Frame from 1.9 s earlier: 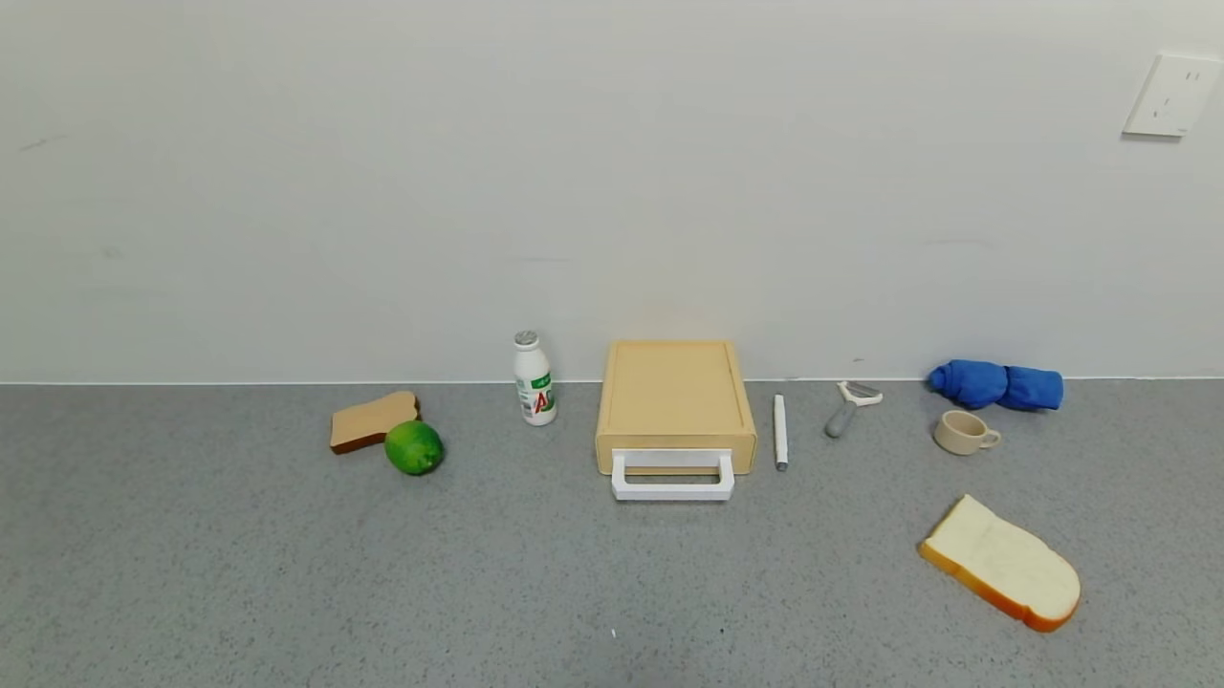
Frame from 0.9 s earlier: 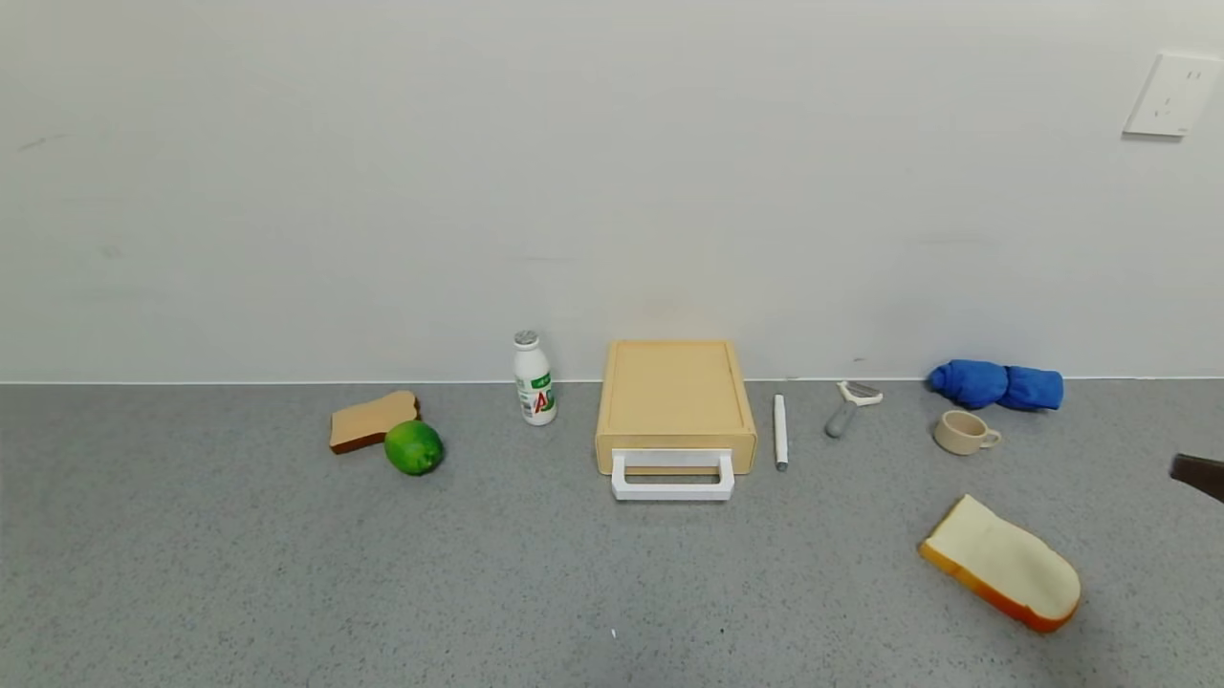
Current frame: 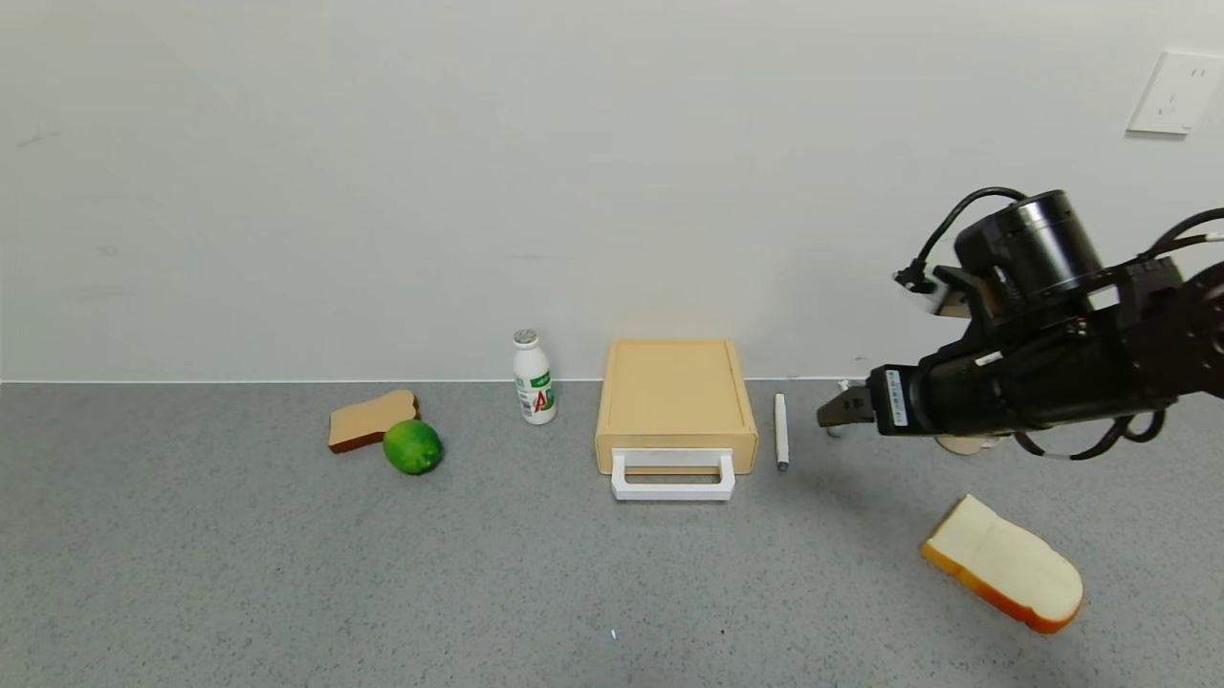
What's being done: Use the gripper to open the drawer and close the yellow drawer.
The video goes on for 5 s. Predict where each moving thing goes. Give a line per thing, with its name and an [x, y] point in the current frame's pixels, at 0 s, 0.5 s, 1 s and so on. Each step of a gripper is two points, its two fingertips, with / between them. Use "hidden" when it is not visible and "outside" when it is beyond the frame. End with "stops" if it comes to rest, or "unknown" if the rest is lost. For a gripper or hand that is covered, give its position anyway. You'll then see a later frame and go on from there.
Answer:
robot's right gripper: [831, 419]/[921, 422] [717, 450]/[801, 435] [689, 486]/[751, 440] [676, 450]/[714, 424] [672, 452]/[675, 449] [665, 460]/[668, 458] [660, 463]/[663, 461] [659, 461]/[662, 459] [659, 470]/[662, 469] [655, 489]/[659, 487] [659, 508]/[662, 506]

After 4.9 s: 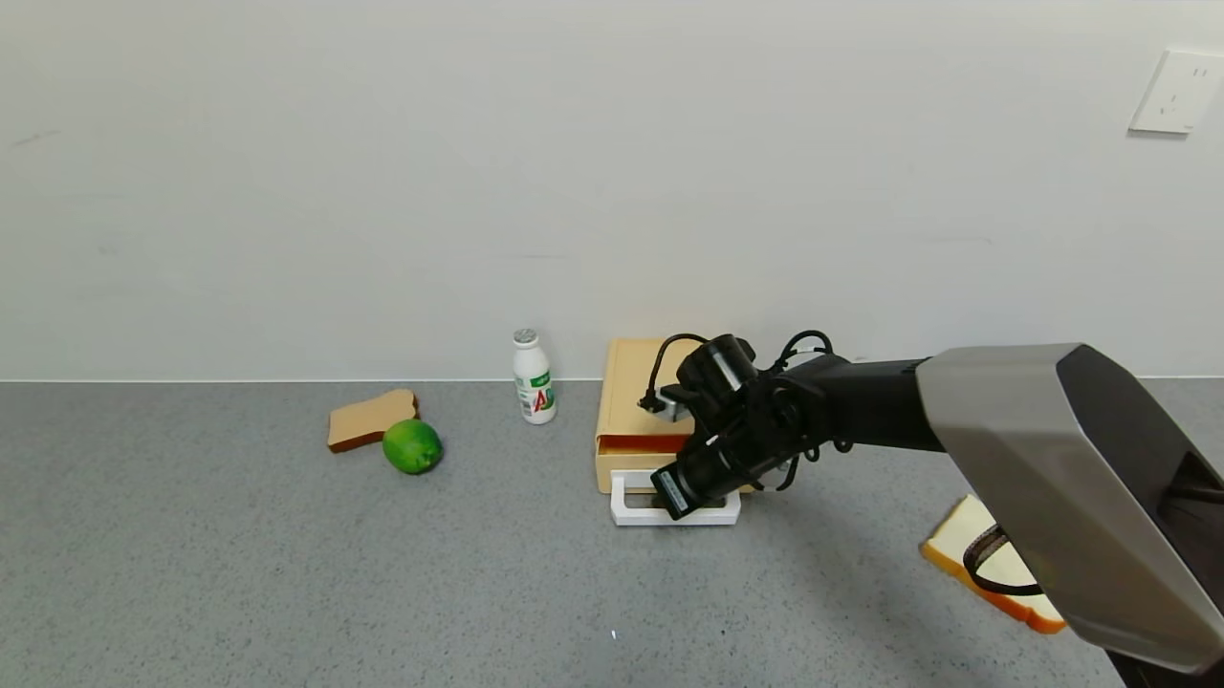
yellow drawer with white handle: [677, 438] [679, 459] [679, 481] [679, 503] [679, 522] stops
robot's right gripper: [658, 506]/[662, 504] [661, 533]/[664, 531] [674, 570]/[678, 568] [672, 587]/[676, 585] [669, 611]/[673, 608] [670, 589]/[674, 586] [757, 483]/[761, 481] [866, 406]/[870, 405] [892, 398]/[896, 397] [890, 402]/[894, 401] [843, 444]/[847, 443]

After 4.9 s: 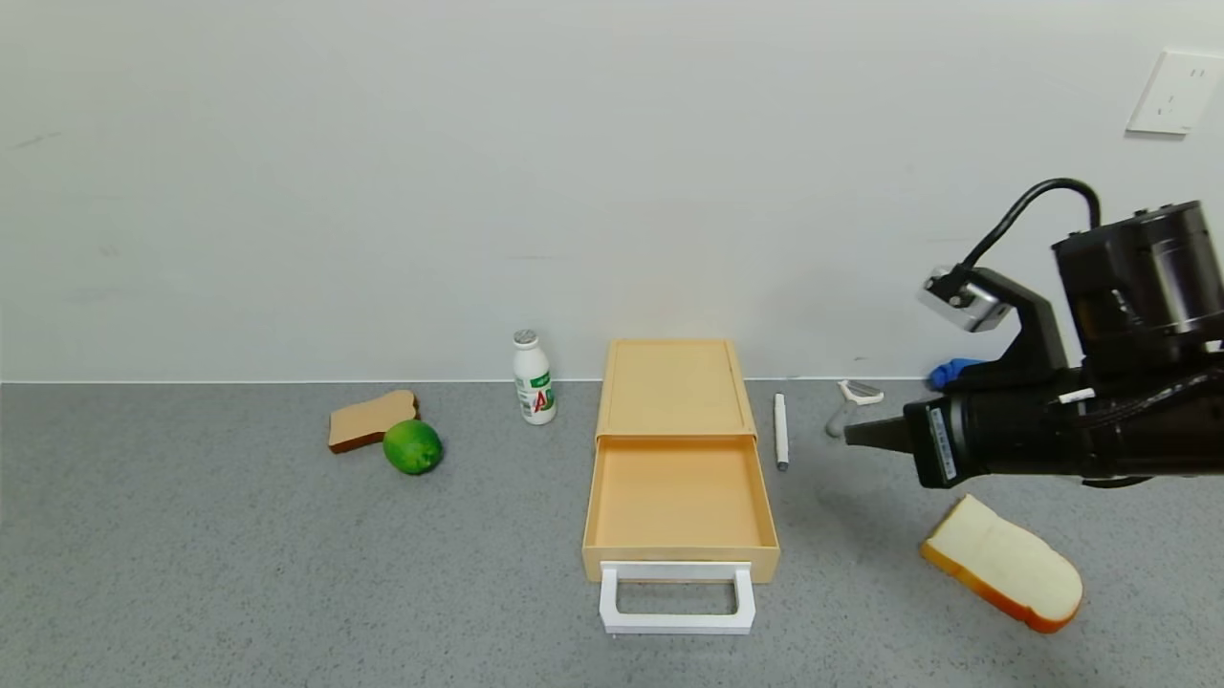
yellow drawer with white handle: [679, 522] [679, 522] [679, 522] [679, 522] [679, 522] [679, 521] [677, 503] [677, 476] [676, 454] [675, 432] [675, 420]
robot's right gripper: [854, 435]/[859, 434] [743, 491]/[747, 489] [688, 551]/[693, 549] [674, 589]/[679, 587] [677, 587]/[682, 585] [674, 579]/[678, 577] [672, 555]/[677, 553] [674, 521]/[679, 519] [671, 488]/[675, 487] [667, 464]/[671, 463] [670, 451]/[674, 450]

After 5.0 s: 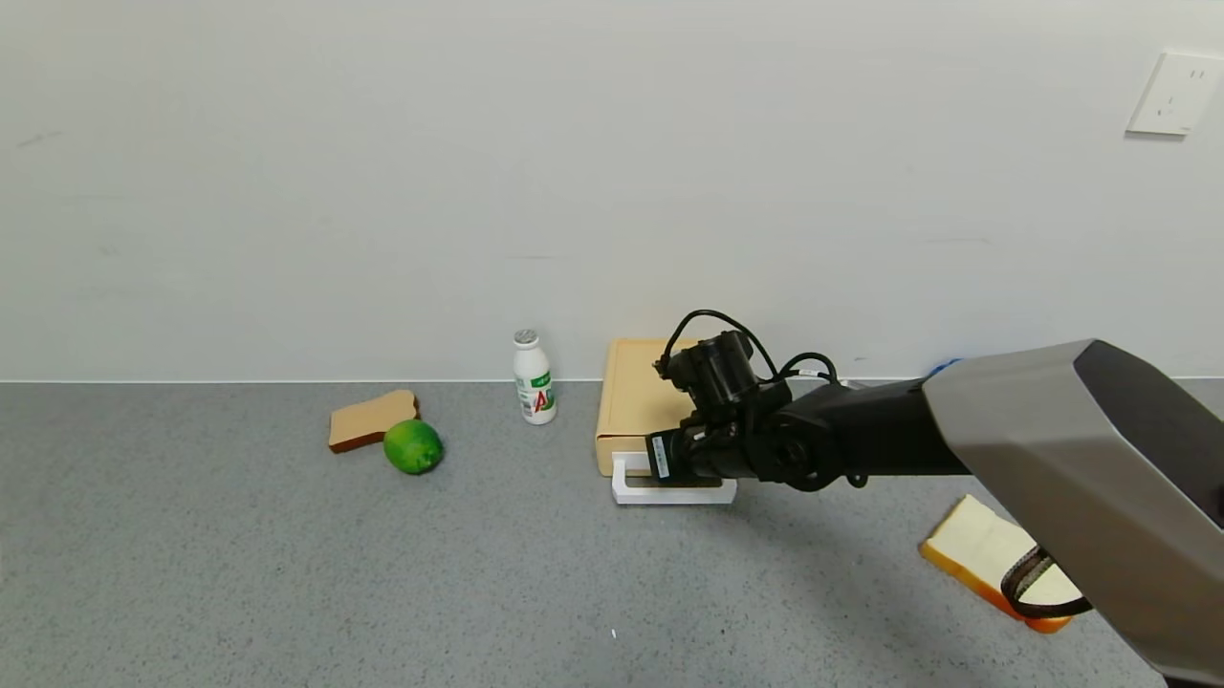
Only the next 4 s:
robot's right gripper: [670, 451]/[674, 450] [673, 450]/[677, 449] [717, 408]/[721, 407] [853, 392]/[858, 391] [950, 412]/[973, 408] [1011, 446]/[1067, 436] [1191, 536]/outside outside outside

